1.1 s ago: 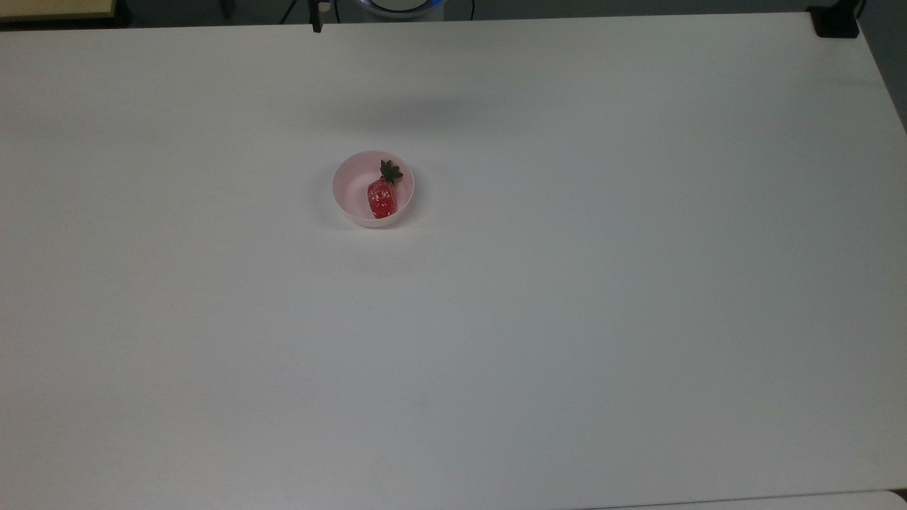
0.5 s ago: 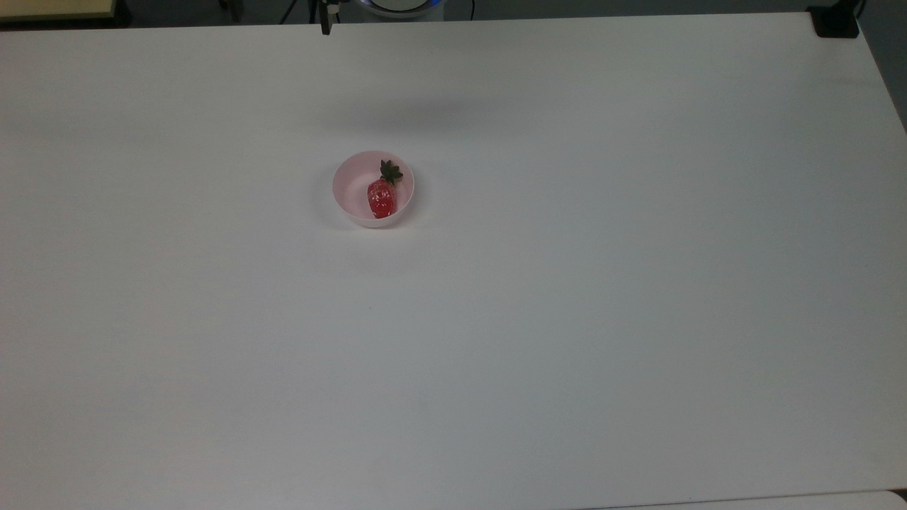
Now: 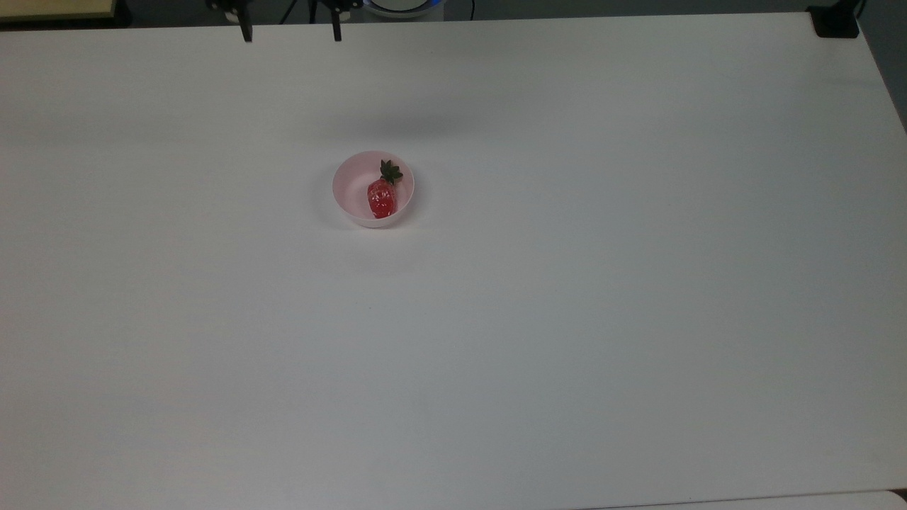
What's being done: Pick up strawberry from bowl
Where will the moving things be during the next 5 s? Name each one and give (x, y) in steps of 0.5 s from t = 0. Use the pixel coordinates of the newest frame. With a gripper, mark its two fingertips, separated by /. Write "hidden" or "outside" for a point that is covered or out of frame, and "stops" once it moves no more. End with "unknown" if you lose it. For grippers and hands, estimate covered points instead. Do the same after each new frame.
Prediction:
red toy strawberry: (384, 191) (384, 191) (384, 191) (384, 191) (384, 191) (384, 191) (386, 190) (402, 180) (440, 171) (480, 175) (468, 181)
black two-finger gripper: (248, 41)/(339, 41) (292, 113)/(367, 93) (338, 178)/(399, 154) (356, 197)/(403, 175) (361, 202)/(398, 181) (369, 200)/(393, 187) (371, 197)/(395, 184) (385, 186)/(413, 173) (423, 177)/(451, 164) (465, 179)/(490, 167) (451, 186)/(478, 174)

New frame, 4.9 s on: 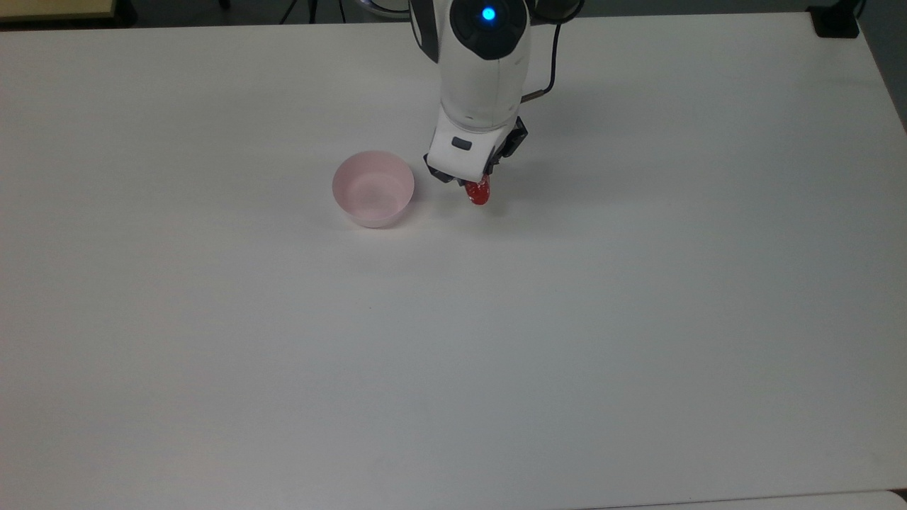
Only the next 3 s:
red toy strawberry: (479, 180) (396, 190) (290, 188) (258, 223) stops
black two-finger gripper: (462, 184)/(489, 173) (378, 196)/(409, 183) (272, 195)/(303, 181) (239, 226)/(266, 217) (219, 220)/(274, 202) (217, 148)/(294, 131) (245, 60)/(329, 60)

